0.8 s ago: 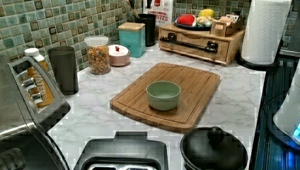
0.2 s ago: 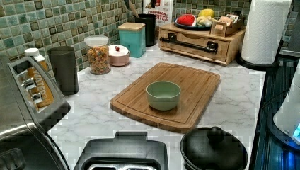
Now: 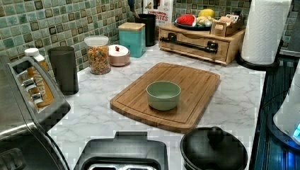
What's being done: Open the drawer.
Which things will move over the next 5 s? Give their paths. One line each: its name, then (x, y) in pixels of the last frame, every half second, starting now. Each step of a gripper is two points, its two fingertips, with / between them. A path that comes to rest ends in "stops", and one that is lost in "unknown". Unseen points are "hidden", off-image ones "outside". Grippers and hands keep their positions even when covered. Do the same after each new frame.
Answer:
black robot gripper: (133, 12)/(156, 6) (147, 16)/(166, 11) (160, 23)/(176, 18) (165, 28)/(179, 23) (165, 31)/(178, 25) (166, 37)/(177, 29) (170, 40)/(182, 32) (175, 43)/(188, 35) (175, 51)/(189, 43) (175, 55)/(188, 46) (172, 54)/(186, 46)

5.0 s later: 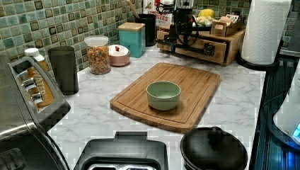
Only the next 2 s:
wooden drawer with black handle: (198, 42) (193, 45) (185, 49) (182, 50) (180, 51)
black robot gripper: (172, 54)/(186, 46) (165, 58)/(179, 50) (154, 64)/(169, 56) (151, 65)/(166, 57) (149, 66)/(165, 58)

